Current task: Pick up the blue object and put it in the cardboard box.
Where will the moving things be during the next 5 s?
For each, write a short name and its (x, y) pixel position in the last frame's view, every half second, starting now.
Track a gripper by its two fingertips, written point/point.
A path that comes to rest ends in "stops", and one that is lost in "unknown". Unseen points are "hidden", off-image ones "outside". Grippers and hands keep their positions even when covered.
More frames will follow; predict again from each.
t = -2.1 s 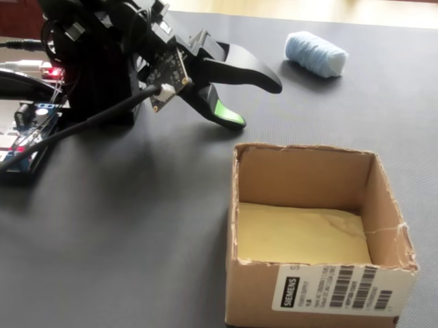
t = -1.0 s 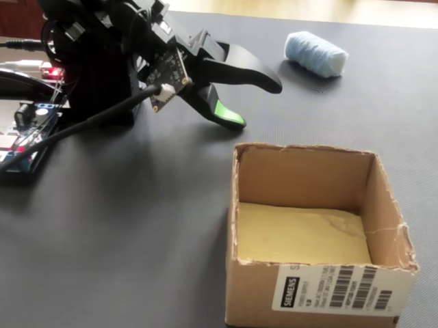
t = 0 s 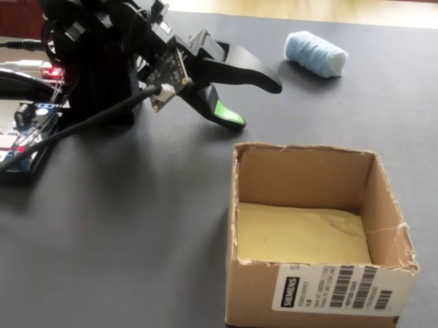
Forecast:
light blue thread spool: (316, 54) (316, 54) (316, 54) (316, 54) (316, 54) (316, 54) (316, 54) (320, 52) (324, 50) (323, 51) (327, 50)
black robot gripper: (244, 125)/(280, 90) (245, 115)/(279, 79) (237, 95)/(267, 51) (256, 78)/(289, 40) (274, 61)/(312, 28) (294, 60)/(333, 32) (298, 65)/(328, 40) (302, 60)/(321, 43) (306, 52)/(324, 36) (311, 50)/(344, 19) (307, 64)/(340, 35)

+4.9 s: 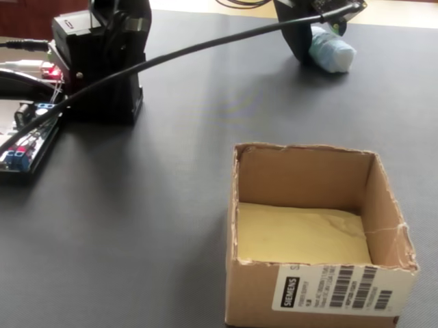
light blue thread spool: (327, 50) (324, 49) (331, 27) (332, 32) (342, 109) (337, 196) (332, 248) (334, 251) stops
black robot gripper: (307, 64)/(342, 35) (306, 62)/(333, 37) (315, 38)/(340, 11) (322, 45)/(352, 11) (326, 114)/(365, 100) (312, 151)/(348, 138) (299, 155)/(330, 132) (292, 127)/(323, 89) (286, 99)/(317, 46) (257, 115)/(291, 72) (246, 121)/(280, 82)

